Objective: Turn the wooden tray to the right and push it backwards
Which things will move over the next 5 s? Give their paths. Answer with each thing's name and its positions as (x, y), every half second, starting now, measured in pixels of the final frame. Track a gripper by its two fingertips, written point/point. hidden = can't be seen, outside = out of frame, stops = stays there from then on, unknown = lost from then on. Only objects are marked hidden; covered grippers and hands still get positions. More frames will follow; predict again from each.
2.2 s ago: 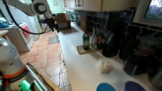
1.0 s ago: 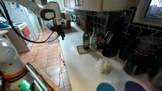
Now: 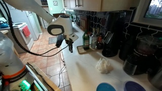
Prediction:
gripper: (72, 52)/(72, 51) (78, 52)/(78, 52) (82, 54)/(82, 54) (82, 54)/(82, 54) (81, 52)/(81, 52) (79, 50)/(79, 50) (79, 45)/(79, 45) (78, 45)/(78, 44) (78, 47)/(78, 47) (78, 47)/(78, 47) (77, 45)/(77, 45)

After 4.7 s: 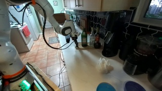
wooden tray: (89, 45) (89, 45) (89, 45) (89, 45) (89, 44) (90, 44) (92, 43) stops
green glass bottle: (84, 38) (85, 38) (85, 38) (85, 37) (86, 37) (87, 36) (88, 35) stops
gripper: (78, 46)/(77, 46) (78, 44)/(77, 44) (79, 43)/(79, 43) (79, 42)/(79, 42) (81, 41)/(81, 41) (83, 40)/(83, 40) (85, 39)/(85, 39) (86, 38)/(86, 38) (86, 39)/(86, 39) (83, 42)/(83, 42) (80, 41)/(80, 41)

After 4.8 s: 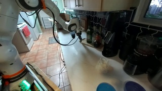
gripper: (81, 42)/(81, 41) (79, 42)/(79, 42) (78, 43)/(78, 43) (79, 43)/(79, 43) (80, 43)/(80, 43) (81, 42)/(81, 42) (84, 41)/(84, 41) (84, 41)/(84, 41) (80, 39)/(80, 39) (82, 38)/(82, 38) (84, 38)/(84, 38)

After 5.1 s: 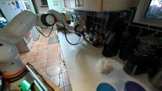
wooden tray: (95, 42) (95, 42) (96, 43) (97, 43) (98, 43) (98, 43) (98, 43) (99, 43) stops
green glass bottle: (92, 34) (92, 34) (93, 34) (95, 35) (96, 35) (96, 35) (96, 35) (96, 35) stops
clear glass bottle: (96, 36) (96, 36) (97, 36) (99, 36) (100, 37) stops
round dark bottle with orange label: (96, 40) (96, 40) (97, 41) (99, 41) stops
tall bottle with gold neck: (101, 36) (101, 36) (102, 36) (103, 37) (105, 37) (105, 37) (105, 37) hidden hidden hidden hidden
gripper: (85, 38)/(85, 38) (85, 38)/(85, 38) (86, 38)/(86, 38) (87, 39)/(87, 39) (88, 39)/(88, 39) (85, 41)/(85, 41) (87, 42)/(87, 42) (88, 42)/(88, 42) (89, 41)/(89, 41) (90, 41)/(90, 41) (91, 43)/(91, 43)

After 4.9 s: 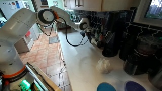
gripper: (91, 43)/(90, 43) (92, 44)/(92, 44) (93, 44)/(93, 44) (93, 44)/(93, 44) (94, 44)/(94, 44) (94, 44)/(94, 44) (95, 44)/(95, 44) (95, 44)/(95, 44) (92, 44)/(92, 44) (82, 45)/(82, 45) (76, 44)/(75, 42)

